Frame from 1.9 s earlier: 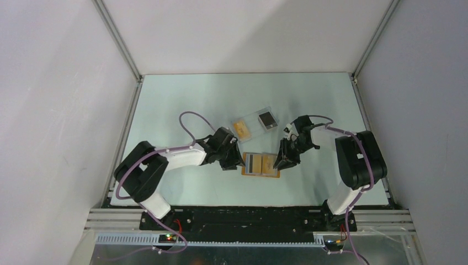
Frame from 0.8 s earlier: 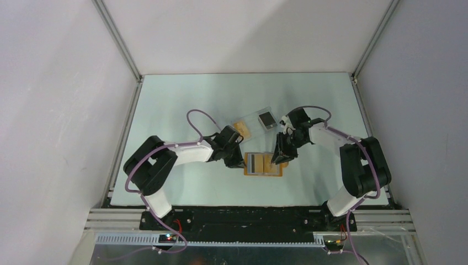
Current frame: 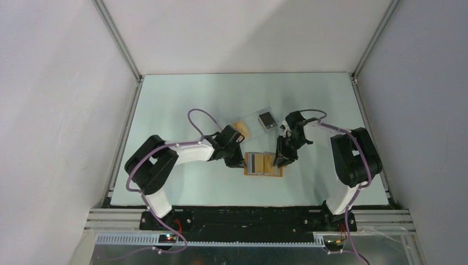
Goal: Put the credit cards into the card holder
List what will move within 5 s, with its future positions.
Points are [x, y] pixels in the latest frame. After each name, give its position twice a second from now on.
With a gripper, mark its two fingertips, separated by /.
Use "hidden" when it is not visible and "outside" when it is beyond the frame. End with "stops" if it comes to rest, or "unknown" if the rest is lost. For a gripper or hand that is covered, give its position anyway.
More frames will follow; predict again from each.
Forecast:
robot's left gripper: [245, 166]/[245, 166] [245, 166]/[245, 166] [245, 166]/[245, 166] [245, 166]/[245, 166] [242, 164]/[246, 163] [254, 150]/[259, 149] [262, 162]/[267, 161] [271, 163]/[275, 162] [258, 161]/[264, 160] [247, 164]/[254, 162] [242, 165]/[248, 163]
robot's right gripper: [274, 165]/[278, 166] [273, 165]/[277, 166] [265, 162]/[268, 164] [269, 163]/[272, 164] [273, 162]/[276, 164] [274, 163]/[277, 164] [275, 163]/[278, 165] [276, 162]/[279, 164] [277, 162]/[280, 164] [278, 164]/[279, 164] [275, 163]/[275, 163]

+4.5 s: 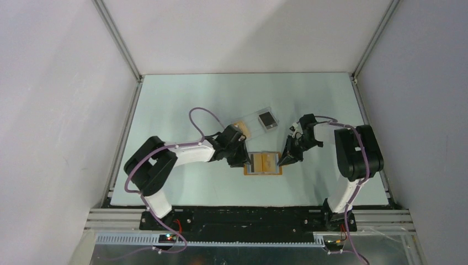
robot's right gripper: [278, 164]/[278, 164] [275, 163]/[275, 163] [269, 155]/[269, 155] [257, 157]/[257, 157] [266, 153]/[269, 154] [278, 157]/[282, 158] [281, 160]/[283, 161] [281, 161]/[283, 161] [280, 155]/[282, 156] [280, 158]/[282, 159] [280, 160]/[282, 161]

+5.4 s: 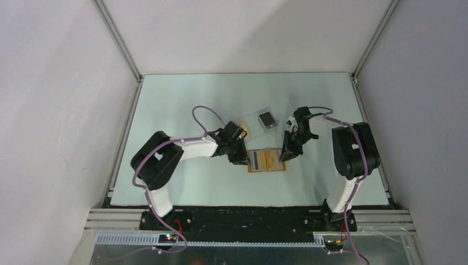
robot's left gripper: [248, 164]/[250, 163] [248, 164]/[250, 163] [248, 164]/[250, 163] [248, 164]/[250, 163] [244, 164]/[247, 163] [240, 161]/[244, 161] [255, 152]/[259, 152] [251, 156]/[255, 156] [247, 154]/[252, 154] [247, 155]/[252, 154] [242, 153]/[248, 152]
robot's right gripper: [280, 160]/[281, 161] [278, 159]/[278, 159] [274, 153]/[274, 153] [263, 156]/[263, 156] [261, 155]/[261, 155] [277, 156]/[277, 156] [285, 164]/[288, 164] [282, 155]/[294, 154] [274, 149]/[275, 149] [279, 162]/[279, 162] [286, 169]/[286, 169]

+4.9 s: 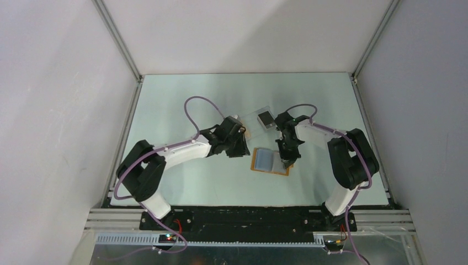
robot's left gripper: [243, 154]/[249, 153] [236, 152]/[243, 149] [227, 142]/[233, 139] [229, 124]/[235, 122] [230, 126]/[233, 125] [232, 127]/[234, 126] stops
robot's right gripper: [285, 167]/[285, 167] [285, 165]/[285, 165] [274, 138]/[275, 138] [248, 115]/[252, 116] [243, 124]/[247, 125] [244, 128]/[247, 128] [244, 128]/[247, 128] [244, 129]/[247, 129] [244, 130]/[248, 130] [243, 128]/[247, 128] [247, 127]/[250, 127]

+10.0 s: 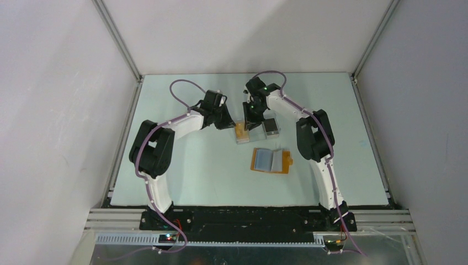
gold credit card: [242, 131] [242, 131] [242, 131] [242, 131] [242, 131] [242, 130] [241, 129] [241, 129] [242, 129] [255, 129] [271, 149]
robot's left gripper: [235, 126]/[235, 126] [235, 126]/[235, 126] [235, 126]/[235, 126] [235, 126]/[235, 126] [235, 126]/[235, 126] [235, 126]/[235, 126] [235, 126]/[235, 126] [235, 126]/[235, 126] [230, 126]/[234, 125] [222, 130]/[229, 128] [254, 154]/[260, 153]
robot's right gripper: [246, 130]/[248, 130] [245, 130]/[247, 130] [244, 129]/[246, 129] [239, 126]/[241, 126] [237, 128]/[240, 128] [238, 128]/[241, 128] [242, 132]/[244, 132] [239, 131]/[240, 132] [241, 130]/[241, 130] [250, 123]/[250, 123] [271, 157]/[271, 157]

